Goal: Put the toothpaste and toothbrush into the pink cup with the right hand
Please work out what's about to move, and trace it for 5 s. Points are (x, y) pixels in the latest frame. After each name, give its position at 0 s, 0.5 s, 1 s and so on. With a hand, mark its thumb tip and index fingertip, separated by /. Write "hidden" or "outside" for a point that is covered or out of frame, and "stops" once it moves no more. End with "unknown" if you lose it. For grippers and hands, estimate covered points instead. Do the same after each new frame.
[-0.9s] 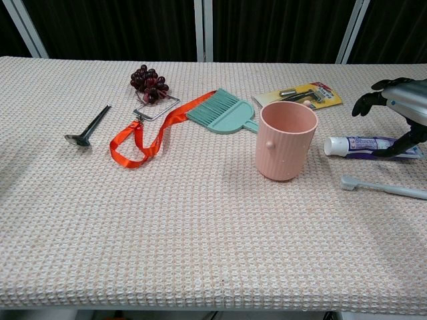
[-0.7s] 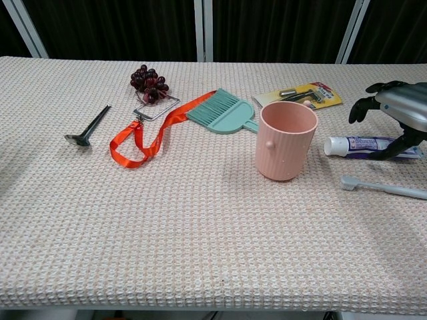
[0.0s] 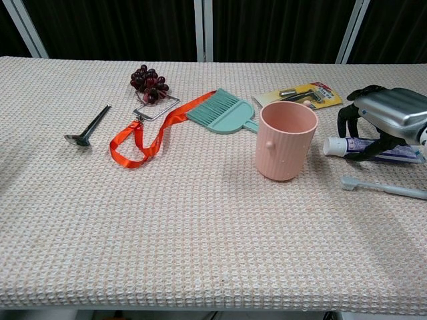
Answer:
purple toothpaste tube with white cap: (374, 150) (374, 106) (317, 21) (276, 58) (272, 102) (274, 114) (272, 118) (273, 121) stops
right robot hand: (345, 157)/(342, 136) (349, 101)/(353, 77) (316, 0)/(324, 0) (268, 34)/(279, 19) (264, 85)/(275, 73) (265, 98)/(275, 83) (269, 104)/(275, 86) (280, 100)/(281, 74) (328, 97)/(325, 57) (399, 149)/(394, 113) (400, 177)/(398, 152)

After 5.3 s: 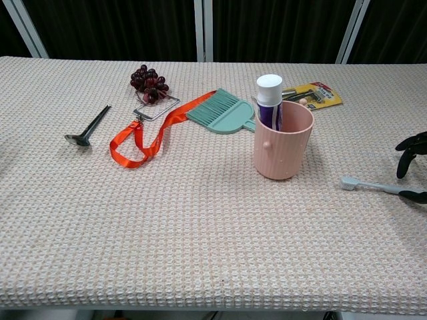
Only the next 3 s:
light gray toothbrush: (394, 190) (394, 190) (397, 182) (410, 129) (377, 40) (307, 30) (284, 43)
right robot hand: (400, 193)/(400, 176) (396, 196)/(397, 184) (399, 190)/(403, 180) (414, 142)/(421, 130) (376, 57)/(384, 39) (301, 41)/(310, 25) (279, 56)/(287, 40)

